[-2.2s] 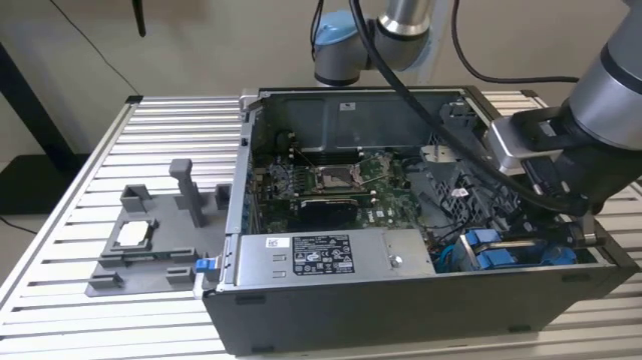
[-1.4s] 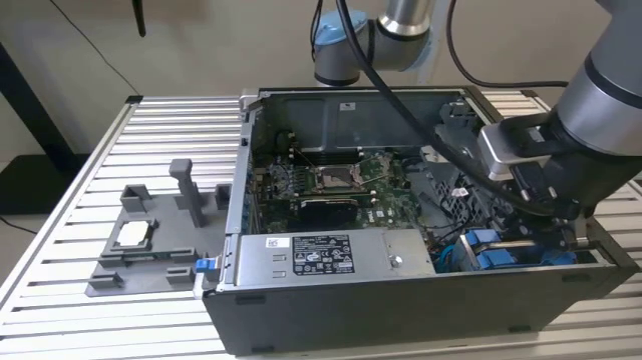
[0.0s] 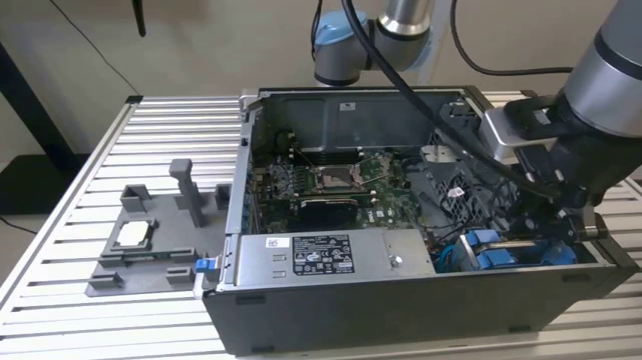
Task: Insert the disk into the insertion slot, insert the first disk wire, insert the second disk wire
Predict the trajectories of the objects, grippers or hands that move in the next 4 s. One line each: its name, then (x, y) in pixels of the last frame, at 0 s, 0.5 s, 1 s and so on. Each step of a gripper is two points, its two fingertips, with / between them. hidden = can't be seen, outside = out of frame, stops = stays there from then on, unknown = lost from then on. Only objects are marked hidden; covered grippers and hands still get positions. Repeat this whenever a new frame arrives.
gripper: (515, 217)/(520, 228) (518, 214)/(523, 225) (520, 216)/(526, 227) (525, 215)/(530, 226) (535, 211)/(535, 212) (540, 206)/(540, 207) stops

